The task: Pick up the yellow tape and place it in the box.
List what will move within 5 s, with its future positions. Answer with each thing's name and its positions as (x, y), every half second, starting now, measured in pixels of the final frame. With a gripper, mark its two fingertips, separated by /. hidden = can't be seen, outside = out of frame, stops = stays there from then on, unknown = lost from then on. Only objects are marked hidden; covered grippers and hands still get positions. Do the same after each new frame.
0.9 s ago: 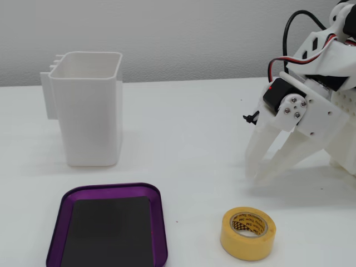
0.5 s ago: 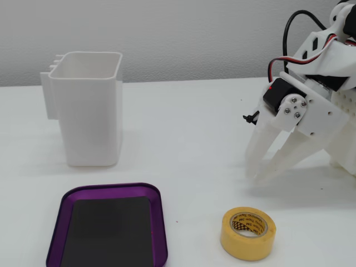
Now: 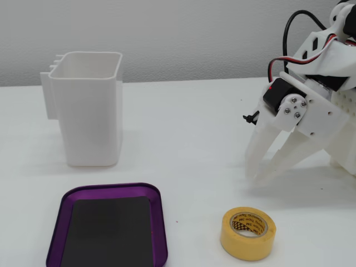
yellow tape roll: (248, 233) (248, 233) (248, 233) (248, 233) (248, 233) (248, 233) (248, 233) (248, 233) (248, 233) (251, 228) (257, 220)
white robot gripper: (249, 177)/(257, 182) (249, 177)/(257, 182) (249, 177)/(257, 182) (249, 177)/(257, 182) (216, 130)/(229, 141) (239, 141)/(263, 140) (248, 178)/(272, 171) (250, 204)/(274, 193) (251, 214)/(274, 204) (256, 217)/(275, 208) (262, 218)/(275, 210)

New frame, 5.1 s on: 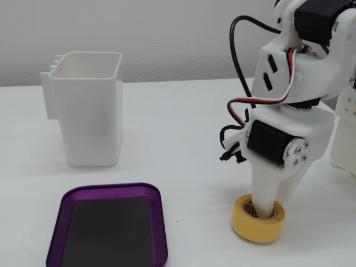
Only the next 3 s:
yellow tape roll: (258, 219) (196, 216) (134, 213) (105, 214) stops
white robot gripper: (264, 218)/(275, 210) (204, 212)/(220, 209) (145, 205)/(164, 207) (109, 185)/(148, 190) outside (213, 121)/(239, 142) (228, 151)/(251, 166)

